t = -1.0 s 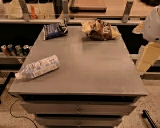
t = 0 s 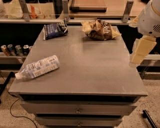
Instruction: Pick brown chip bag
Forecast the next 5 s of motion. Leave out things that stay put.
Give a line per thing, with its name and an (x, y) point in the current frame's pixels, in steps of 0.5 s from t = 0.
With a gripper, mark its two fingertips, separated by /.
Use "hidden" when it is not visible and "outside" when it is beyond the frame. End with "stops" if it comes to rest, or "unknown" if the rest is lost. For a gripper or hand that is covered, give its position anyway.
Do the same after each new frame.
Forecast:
robot gripper with yellow fingers: (134, 65)/(130, 25) (120, 54)/(115, 19) (106, 42)/(100, 13) (103, 37)/(99, 9) (103, 37)/(100, 8) (100, 36)/(100, 8) (98, 37)/(100, 10) (96, 39)/(100, 16) (94, 41)/(98, 21) (93, 38)/(96, 27) (95, 34)/(97, 27)

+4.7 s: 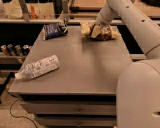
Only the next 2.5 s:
brown chip bag: (100, 31) (101, 29) (103, 27) (104, 23) (104, 16) (104, 11)
robot gripper with yellow fingers: (93, 37)/(96, 29) (95, 32)/(98, 26) (98, 28)/(100, 22) (100, 22)/(102, 17) (100, 14)/(102, 9) (100, 9)/(102, 4)

